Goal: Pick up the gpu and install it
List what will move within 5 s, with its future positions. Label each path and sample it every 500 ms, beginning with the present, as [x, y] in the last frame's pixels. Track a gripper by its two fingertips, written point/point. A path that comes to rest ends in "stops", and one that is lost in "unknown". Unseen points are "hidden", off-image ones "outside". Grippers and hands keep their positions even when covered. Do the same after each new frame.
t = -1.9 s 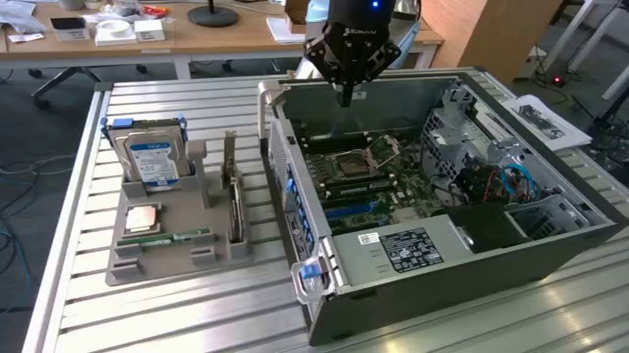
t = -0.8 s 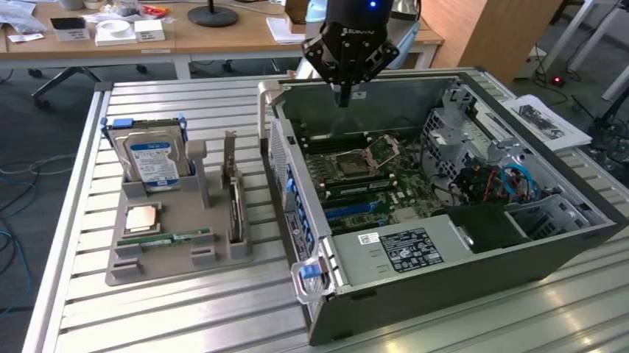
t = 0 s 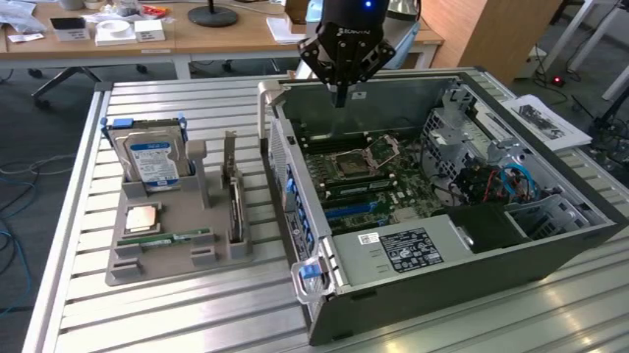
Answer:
gripper: [338, 104]/[337, 104] [336, 104]/[335, 104] [333, 105]/[333, 105] [331, 105]/[331, 105] [329, 105]/[328, 105] [326, 105]/[325, 105] [322, 106]/[322, 106] [318, 106]/[318, 106] [313, 107]/[312, 107] [306, 107]/[306, 107] [300, 108]/[300, 108]

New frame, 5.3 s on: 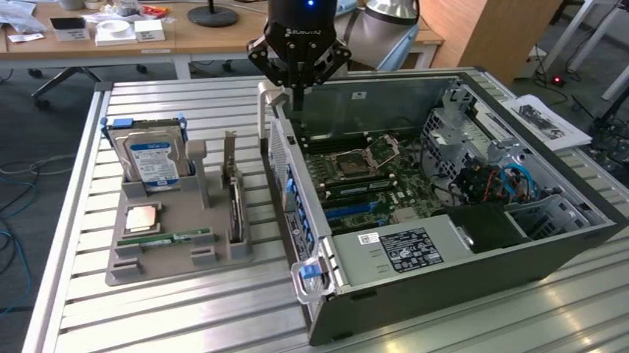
gripper: [297, 108]/[296, 108] [292, 108]/[291, 108] [286, 109]/[285, 109] [278, 110]/[278, 110] [271, 110]/[270, 110] [263, 111]/[262, 111] [254, 112]/[254, 112] [246, 113]/[245, 113] [238, 113]/[237, 113] [231, 114]/[231, 114] [230, 114]/[229, 114]

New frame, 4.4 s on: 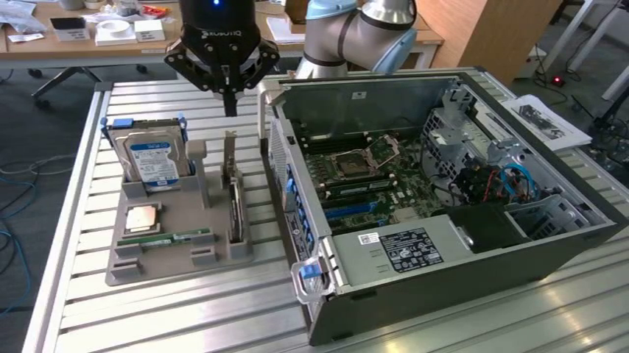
gripper: [232, 114]/[232, 114] [230, 114]/[230, 114] [229, 114]/[229, 114] [228, 114]/[227, 114] [227, 114]/[227, 114] [227, 114]/[227, 114] [228, 116]/[227, 116] [228, 121]/[228, 121] [228, 125]/[228, 125] [228, 129]/[228, 129] [228, 132]/[228, 132]

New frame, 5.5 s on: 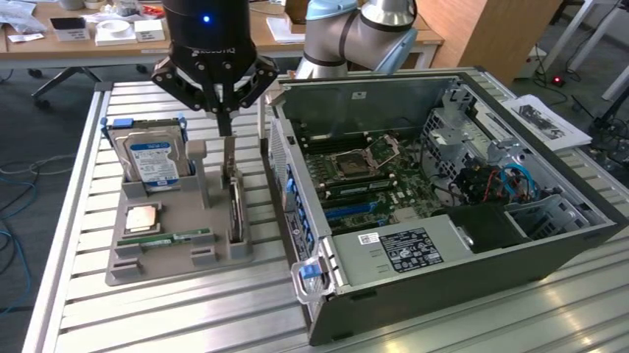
gripper: [227, 133]/[226, 133] [226, 133]/[225, 133] [226, 133]/[225, 133] [226, 133]/[225, 133] [228, 133]/[223, 134] [238, 132]/[213, 134] [241, 131]/[209, 134] [241, 134]/[210, 136] [241, 139]/[211, 142] [242, 145]/[212, 147] [242, 150]/[213, 152]

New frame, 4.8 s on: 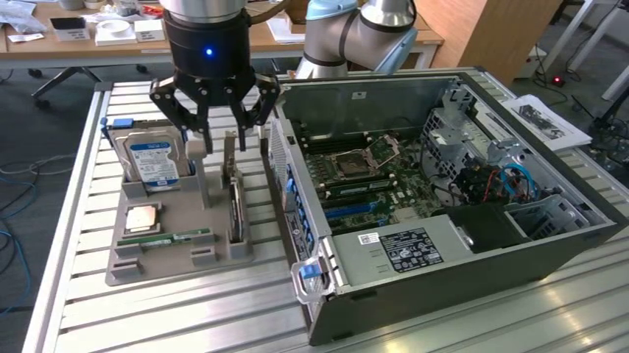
gripper: [242, 148]/[212, 150] [242, 152]/[213, 155] [243, 157]/[214, 160] [243, 162]/[215, 164] [243, 166]/[215, 169] [244, 170]/[216, 172] [244, 174]/[217, 176] [244, 177]/[217, 180] [245, 181]/[218, 184] [245, 185]/[219, 187] [245, 187]/[219, 190]

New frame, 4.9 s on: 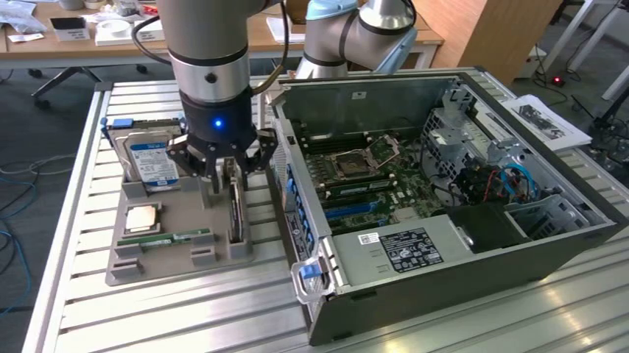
gripper: [245, 187]/[219, 189] [245, 187]/[219, 190] [246, 187]/[220, 190] [246, 189]/[220, 192] [247, 192]/[221, 195] [247, 195]/[222, 198] [247, 198]/[222, 201] stops

